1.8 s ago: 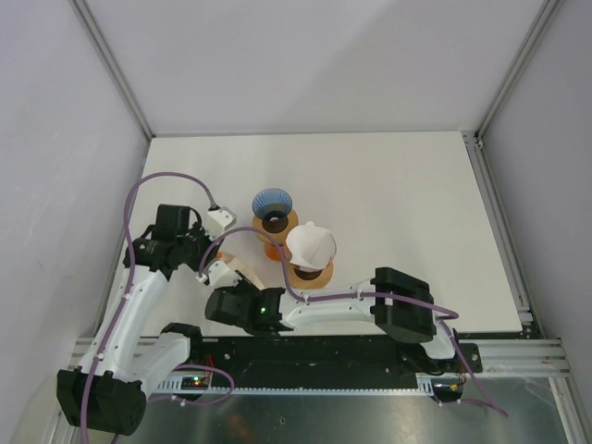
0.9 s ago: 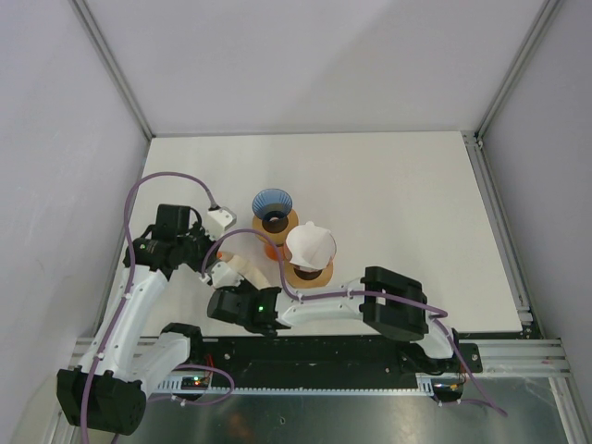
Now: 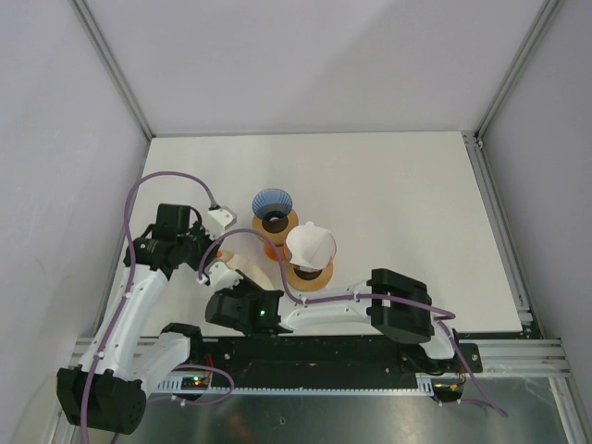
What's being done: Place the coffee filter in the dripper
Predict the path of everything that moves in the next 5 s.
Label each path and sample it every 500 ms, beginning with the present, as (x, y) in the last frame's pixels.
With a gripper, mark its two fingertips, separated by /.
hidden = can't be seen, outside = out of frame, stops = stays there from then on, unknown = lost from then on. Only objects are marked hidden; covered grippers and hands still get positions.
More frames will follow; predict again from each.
right gripper: (232, 278)/(239, 272) (232, 278)/(238, 273) (231, 282)/(236, 278) (232, 283)/(236, 279) (234, 284)/(237, 281) (237, 281)/(240, 278) (239, 287)/(243, 283) (246, 298)/(249, 295) (251, 300)/(254, 297) (254, 297)/(258, 294) (255, 295)/(258, 292)

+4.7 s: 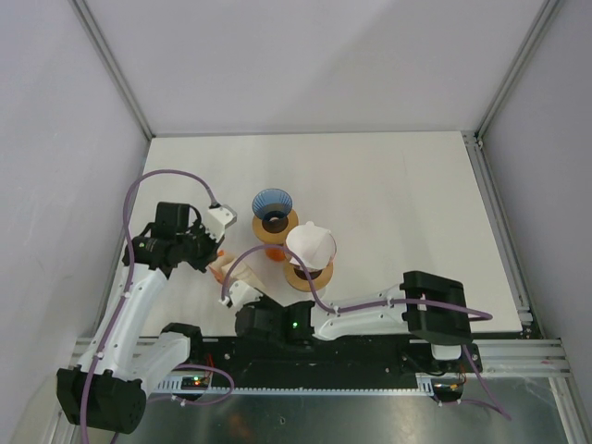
white paper coffee filter: (246, 283) (247, 281) (248, 280) (250, 277) (253, 274) (256, 271) (259, 268) (262, 264) (265, 261) (268, 258) (271, 254)
left gripper: (205, 271)/(217, 256) (205, 269)/(219, 255) (207, 267)/(223, 251) (212, 265)/(227, 250) (217, 265)/(231, 251) (223, 264)/(235, 252) (229, 264)/(240, 253) (235, 264)/(244, 254) (240, 263)/(248, 255) (246, 263)/(252, 256) (252, 262)/(256, 257)
right gripper: (255, 296)/(259, 293) (255, 295)/(259, 292) (254, 296)/(258, 293) (256, 293)/(260, 290) (261, 289)/(265, 286) (266, 284)/(269, 281) (271, 280)/(274, 276) (276, 275)/(279, 271) (281, 271)/(284, 267) (285, 266)/(288, 262) (290, 261)/(293, 257)

